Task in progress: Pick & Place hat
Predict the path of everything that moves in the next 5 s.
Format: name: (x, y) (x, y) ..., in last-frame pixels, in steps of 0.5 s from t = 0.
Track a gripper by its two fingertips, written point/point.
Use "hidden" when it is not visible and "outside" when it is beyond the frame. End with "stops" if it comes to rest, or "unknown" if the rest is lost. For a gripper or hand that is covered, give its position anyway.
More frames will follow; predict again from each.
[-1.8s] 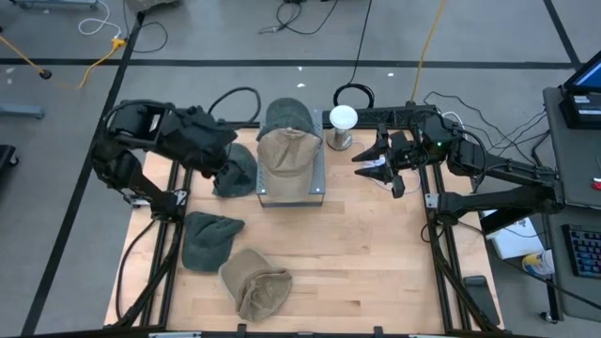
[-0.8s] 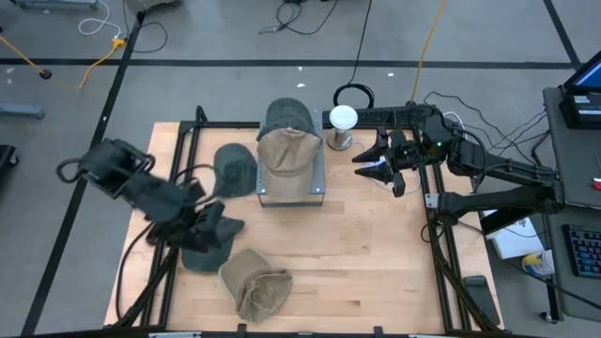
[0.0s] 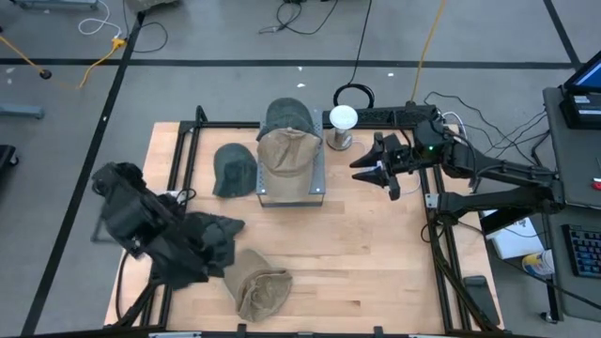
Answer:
tan baseball cap: (255, 284) (255, 284) (255, 284) (255, 284) (261, 283) (267, 281) (273, 266) (275, 232) (279, 199) (288, 178) (291, 155)
robot's left gripper: (208, 281)/(223, 277) (201, 290)/(217, 287) (214, 292)/(227, 288) (219, 290)/(232, 286) (227, 290)/(238, 286) (240, 287)/(241, 287) (248, 267)/(248, 267) (252, 234)/(252, 234) (259, 197)/(259, 198) (269, 169)/(270, 169) (265, 143)/(266, 144)
robot's right gripper: (352, 176)/(349, 167) (351, 180)/(349, 171) (351, 180)/(349, 171) (351, 182)/(349, 173) (351, 182)/(349, 173) (351, 182)/(349, 173) (354, 190)/(351, 182) (356, 200)/(347, 186) (348, 183)/(347, 167) (345, 185)/(350, 167) (339, 176)/(350, 155)

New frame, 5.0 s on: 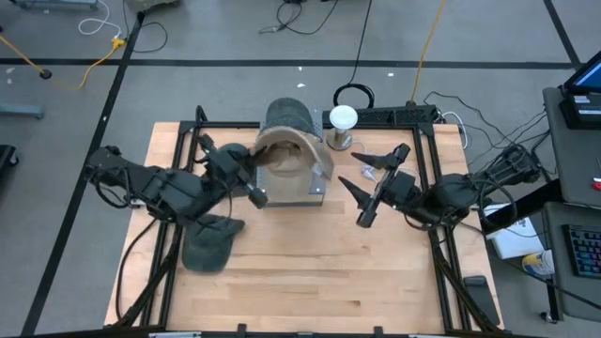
tan baseball cap: (291, 155) (285, 143) (293, 153) (299, 155) (305, 159) (309, 182) (306, 227) (307, 242) (308, 255) stops
robot's left gripper: (265, 143)/(266, 144) (258, 133)/(259, 133) (268, 143)/(269, 144) (267, 148)/(269, 150) (258, 167)/(267, 179) (254, 177)/(257, 189) (266, 179)/(266, 189) (269, 172)/(267, 181) (297, 205)/(290, 215) (288, 231)/(274, 235) (284, 214)/(269, 216)
robot's right gripper: (339, 176)/(350, 155) (330, 167)/(344, 145) (313, 168)/(326, 148) (320, 157)/(321, 156) (331, 154)/(331, 154) (327, 187)/(327, 187) (320, 230)/(320, 230) (324, 250)/(324, 249) (328, 256)/(329, 255) (330, 259)/(330, 259) (332, 262)/(332, 261)

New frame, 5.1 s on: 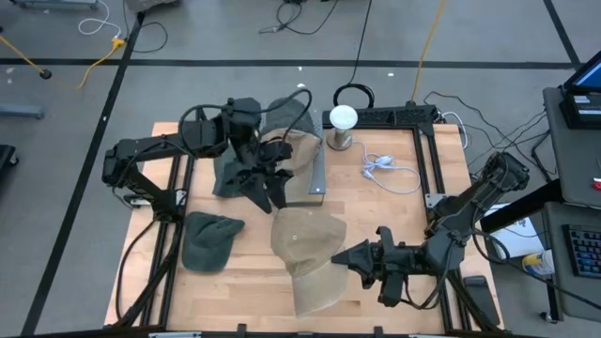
tan baseball cap: (309, 257) (305, 250) (302, 242) (302, 233) (305, 222) (302, 206) (283, 185) (260, 186) (258, 179) (277, 167) (280, 158)
robot's left gripper: (284, 211)/(269, 212) (283, 212)/(269, 212) (272, 213)/(271, 213) (271, 201)/(271, 201) (268, 184)/(268, 184) (277, 176)/(277, 176) (275, 158)/(275, 158) (263, 161)/(263, 161) (255, 159)/(255, 159) (262, 154)/(262, 154) (267, 140)/(267, 140)
robot's right gripper: (332, 262)/(332, 261) (331, 254)/(332, 253) (325, 241)/(325, 240) (322, 234)/(323, 232) (343, 231)/(348, 221) (355, 224)/(361, 215) (351, 212)/(357, 204) (346, 200)/(352, 191) (342, 191)/(348, 183) stops

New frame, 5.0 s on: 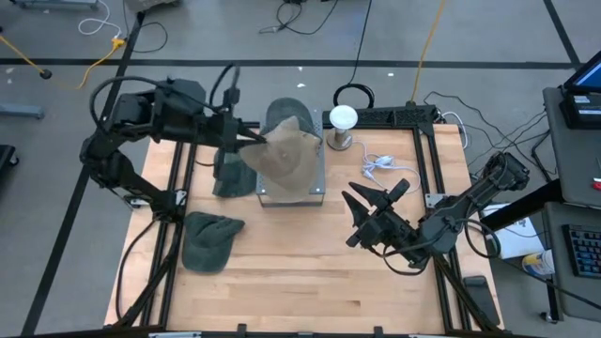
robot's left gripper: (267, 140)/(267, 140) (278, 145)/(278, 145) (280, 132)/(280, 132) (287, 129)/(287, 129) (294, 135)/(294, 135) (299, 142)/(299, 142) (298, 127)/(297, 138) (274, 135)/(274, 150) (246, 136)/(246, 151) (214, 143)/(216, 157) (203, 182)/(209, 193)
robot's right gripper: (342, 191)/(348, 183) (342, 191)/(348, 183) (342, 191)/(348, 183) (342, 190)/(348, 183) (342, 191)/(348, 183) (342, 191)/(348, 183) (341, 191)/(347, 183) (339, 192)/(345, 184) (349, 198)/(353, 189) (353, 205)/(357, 196) (353, 203)/(357, 194)

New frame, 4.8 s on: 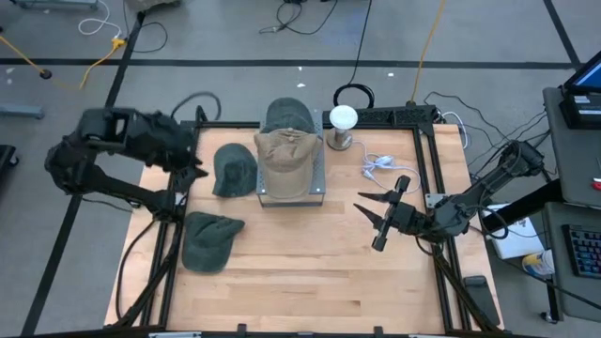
dark green baseball cap: (209, 240) (209, 240) (209, 240) (209, 240) (209, 240) (209, 240) (210, 239) (212, 235) (215, 231) (227, 243) (267, 241)
robot's left gripper: (204, 164)/(209, 175) (203, 208)/(208, 219) (194, 250)/(195, 264) (187, 273)/(187, 288) (188, 257)/(192, 270) (191, 257)/(195, 270) (190, 258)/(192, 270) (194, 250)/(196, 262) (194, 251)/(194, 252) (195, 260)/(196, 261) (229, 251)/(230, 252)

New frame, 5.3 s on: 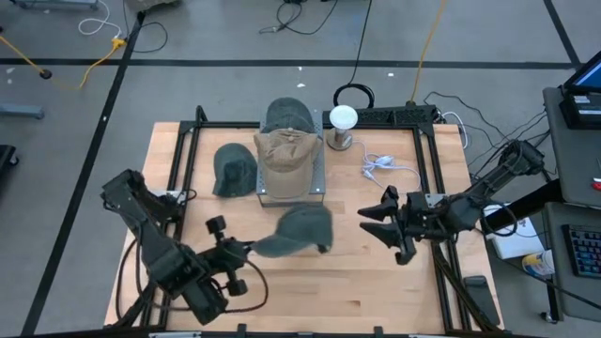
dark green baseball cap: (298, 231) (322, 180) (367, 156) (374, 128) (345, 126) (295, 121) (292, 127) (299, 132) (311, 135) (317, 144) (310, 149)
robot's left gripper: (254, 242)/(255, 243) (276, 203)/(276, 203) (307, 174)/(308, 175) (311, 145)/(312, 146) (286, 140)/(286, 141) (261, 152)/(261, 152) (264, 155)/(264, 156) (268, 157)/(269, 160) (263, 158)/(263, 165) (258, 152)/(261, 163) (277, 149)/(281, 162)
robot's right gripper: (359, 223)/(357, 212) (394, 249)/(385, 234) (373, 194)/(373, 181) (368, 174)/(372, 154) (348, 167)/(355, 147) (313, 160)/(319, 140) (295, 165)/(298, 147) (294, 157)/(295, 156) (322, 142)/(322, 142) (340, 138)/(340, 138) (335, 141)/(335, 141)

